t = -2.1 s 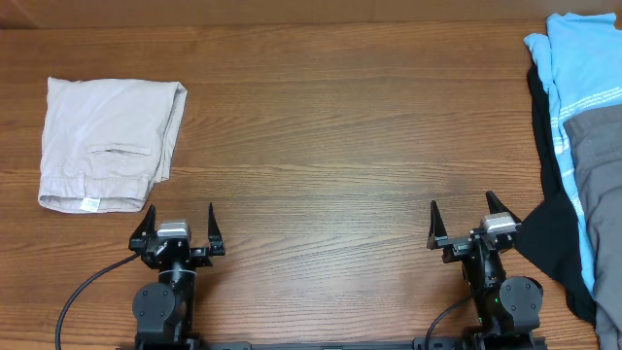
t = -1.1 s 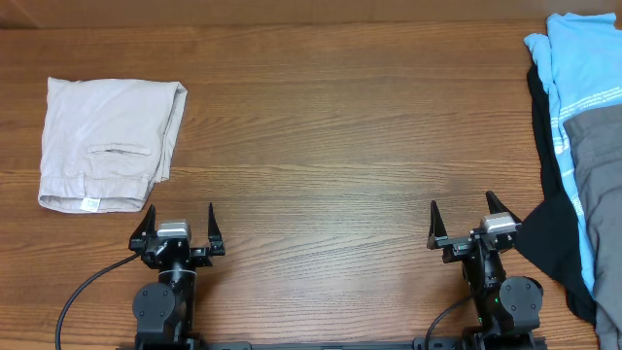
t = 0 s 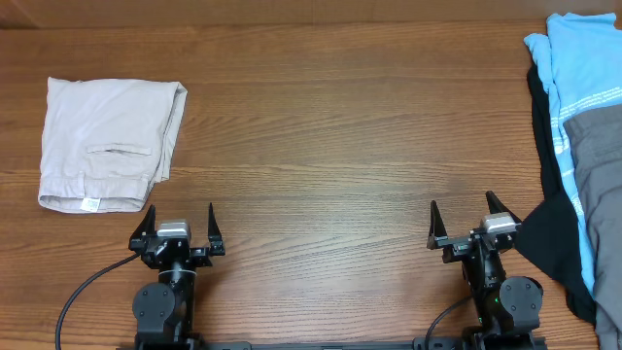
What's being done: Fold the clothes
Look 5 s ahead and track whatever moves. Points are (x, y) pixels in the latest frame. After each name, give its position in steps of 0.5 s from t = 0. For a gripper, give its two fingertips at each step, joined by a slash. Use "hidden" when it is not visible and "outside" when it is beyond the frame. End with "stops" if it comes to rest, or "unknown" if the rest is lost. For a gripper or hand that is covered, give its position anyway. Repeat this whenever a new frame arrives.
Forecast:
robot's right gripper: (431, 204)/(484, 193) (434, 201)/(487, 191) (459, 207)/(514, 200) (486, 189)/(550, 189) (464, 145)/(525, 152) (462, 144)/(523, 151) (484, 155)/(548, 168) (521, 149)/(581, 174) (511, 148)/(564, 172) (516, 138)/(568, 162) (523, 123)/(572, 143)

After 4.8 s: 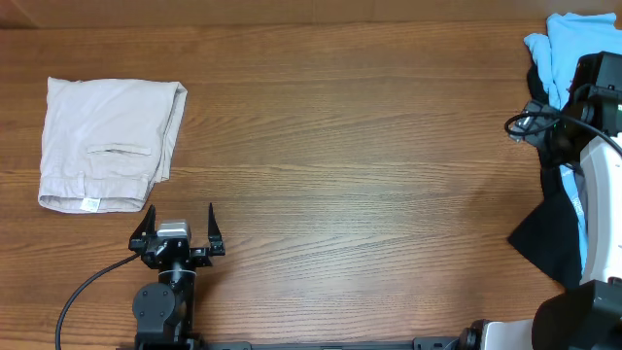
gray shorts: (612, 214) (612, 214) (612, 214) (612, 214) (612, 214) (612, 214) (616, 214) (581, 194) (459, 179) (400, 174) (392, 174)
robot's right gripper: (519, 131)/(570, 155) (542, 120)/(589, 140) (569, 111)/(610, 128) (559, 121)/(600, 135) (571, 127)/(605, 141) (584, 136)/(585, 137) (604, 119)/(605, 119) (556, 82)/(558, 82) (348, 109)/(349, 109) (284, 141)/(312, 134) (430, 136)/(442, 139)

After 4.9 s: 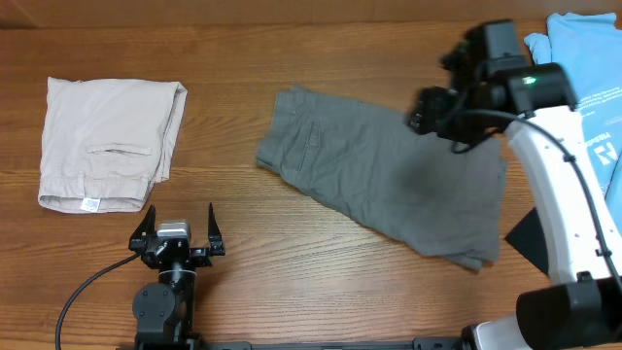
gray shorts: (392, 174) (392, 174) (392, 174) (390, 168) (386, 153) stops
robot's right gripper: (405, 124)/(435, 130) (434, 203)/(434, 203) (448, 240)/(448, 240) (458, 239)/(458, 239) (461, 199)/(465, 202) (477, 117)/(516, 142) (472, 114)/(514, 138) (462, 119)/(505, 139) (383, 134)/(423, 136) (366, 150)/(406, 151) (365, 147)/(412, 149)

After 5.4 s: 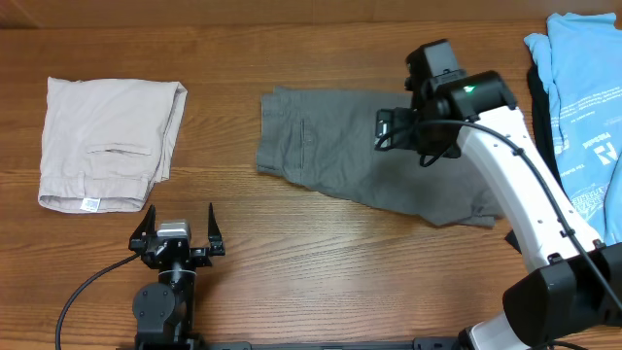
robot's left gripper: (156, 208)/(210, 205) (156, 208)/(210, 205) (156, 208)/(210, 205) (156, 208)/(210, 205) (156, 208)/(210, 205) (161, 201)/(216, 202) (157, 166)/(217, 173) (252, 99)/(299, 111) (302, 148)/(302, 148) (291, 164)/(291, 164) (282, 161)/(282, 161)
robot's right gripper: (380, 142)/(429, 147) (449, 127)/(496, 147) (468, 127)/(515, 149) stops

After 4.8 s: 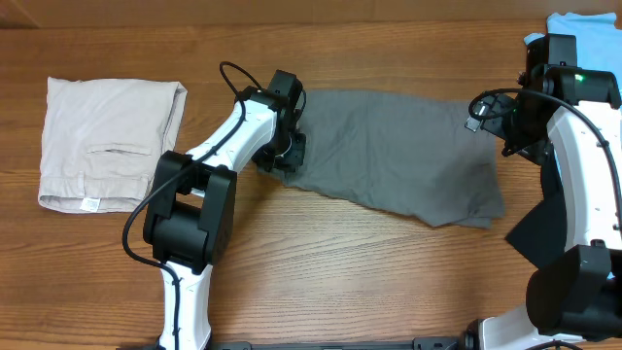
robot's left gripper: (286, 166)/(286, 166) (274, 141)/(274, 141) (245, 108)/(245, 108) (216, 123)/(218, 123) (186, 123)/(210, 118) (193, 120)/(216, 116) (190, 121)/(219, 115) (186, 122)/(224, 114) (182, 123)/(229, 113) (231, 117)/(262, 111) (242, 106)/(275, 101)

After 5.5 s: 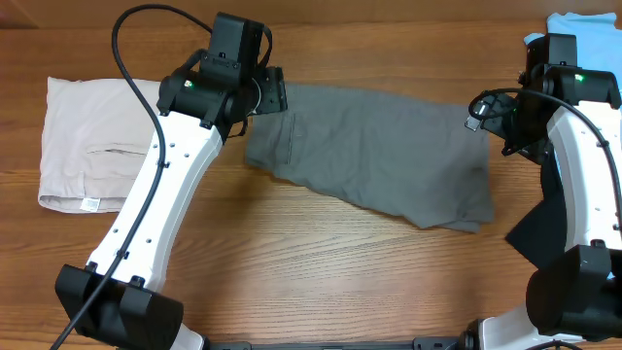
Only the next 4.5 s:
robot's left gripper: (244, 93)/(278, 88) (244, 88)/(272, 81) (244, 87)/(269, 80) (237, 95)/(267, 84) (239, 86)/(265, 76) (246, 97)/(271, 88) (245, 100)/(270, 91) (245, 100)/(270, 92) (241, 85)/(266, 79) (252, 89)/(276, 90)
robot's right gripper: (470, 127)/(516, 149) (470, 127)/(516, 149) (470, 127)/(516, 149) (467, 108)/(507, 122) (462, 88)/(498, 93) (461, 102)/(493, 107) (451, 106)/(481, 109) (459, 111)/(461, 111) stops

